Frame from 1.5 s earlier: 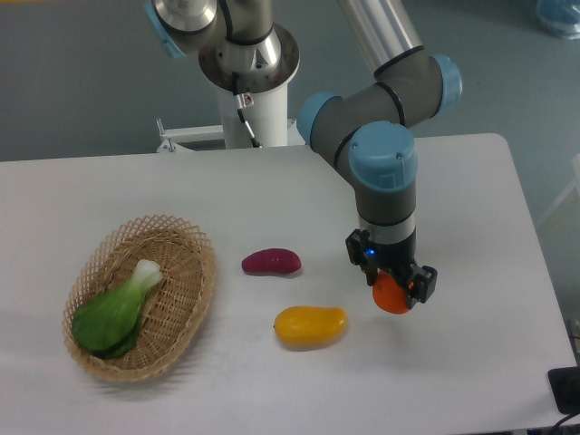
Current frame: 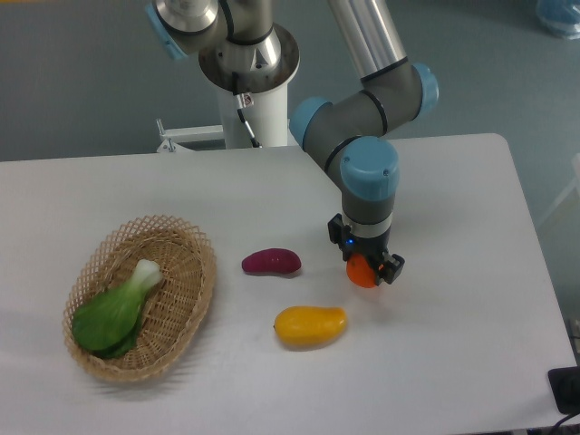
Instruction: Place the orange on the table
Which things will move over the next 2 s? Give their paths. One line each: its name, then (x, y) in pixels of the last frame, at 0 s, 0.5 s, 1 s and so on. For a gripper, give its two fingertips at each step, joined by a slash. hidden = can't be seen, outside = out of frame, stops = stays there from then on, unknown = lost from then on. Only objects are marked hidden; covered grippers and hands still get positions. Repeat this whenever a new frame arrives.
orange: (364, 269) (370, 268) (387, 271) (383, 267) (382, 266)
gripper: (373, 277)/(353, 261) (376, 277)/(348, 255) (394, 273)/(355, 247) (441, 273)/(394, 250) (486, 266)/(439, 238)

